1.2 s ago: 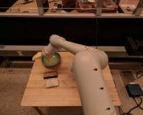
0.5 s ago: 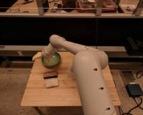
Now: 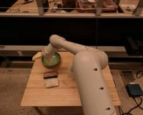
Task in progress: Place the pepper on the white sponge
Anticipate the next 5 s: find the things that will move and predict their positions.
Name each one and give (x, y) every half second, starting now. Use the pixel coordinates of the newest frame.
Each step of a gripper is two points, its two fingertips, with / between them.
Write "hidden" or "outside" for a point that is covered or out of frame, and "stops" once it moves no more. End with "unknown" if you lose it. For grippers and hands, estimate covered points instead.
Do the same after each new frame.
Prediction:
robot's right gripper: (46, 63)/(33, 61) (46, 63)/(33, 61) (48, 62)/(34, 59) (64, 57)/(49, 56) (78, 69)/(61, 67) (89, 78)/(73, 73) (89, 78)/(72, 73) (101, 77)/(84, 74) (102, 79)/(87, 77) (103, 85)/(87, 82) (101, 90)/(86, 87)

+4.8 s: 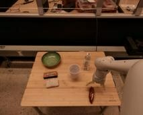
dark red pepper: (92, 95) (91, 95) (90, 95) (86, 94) (75, 91) (65, 88) (60, 86) (54, 84) (53, 84) stops
robot's right gripper: (102, 89)/(87, 86) (98, 91)/(83, 88) (97, 93)/(85, 91) (89, 92)/(84, 92) (80, 91)/(75, 91) (65, 85)/(61, 86) (56, 80)/(51, 81) (55, 80)/(48, 80) (55, 80)/(47, 81) (55, 80)/(46, 81) (60, 75)/(46, 77)

